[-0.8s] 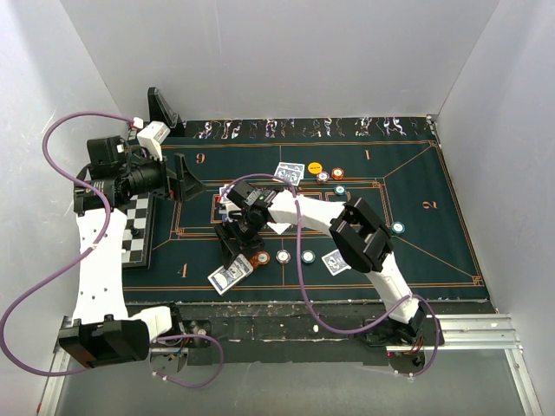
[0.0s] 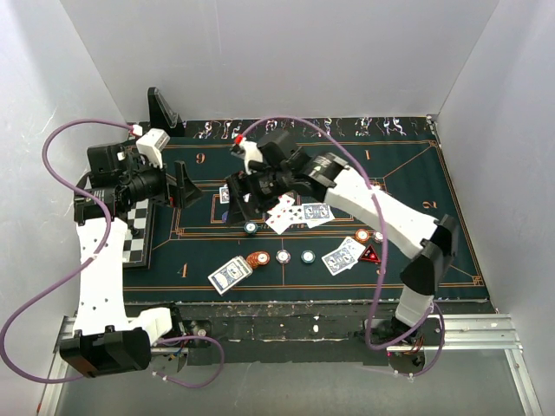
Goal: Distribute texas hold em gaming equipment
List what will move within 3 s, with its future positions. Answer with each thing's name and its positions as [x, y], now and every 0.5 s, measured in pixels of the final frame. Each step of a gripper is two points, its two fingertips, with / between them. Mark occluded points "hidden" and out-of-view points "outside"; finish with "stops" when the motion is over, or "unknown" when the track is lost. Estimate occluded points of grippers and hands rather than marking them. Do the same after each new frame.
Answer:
left gripper: [202, 192]/[183, 208] [199, 191]/[182, 203] [193, 192]/[180, 200] [197, 197]/[187, 206] [202, 203]/[194, 213] [204, 198]/[197, 209] [205, 195]/[199, 207]
right gripper: [229, 224]/[247, 218] [312, 203]/[317, 192] [363, 200]/[359, 190] [372, 201]/[369, 191] [381, 203]/[377, 193] [389, 206]/[384, 196] [393, 208]/[388, 198]

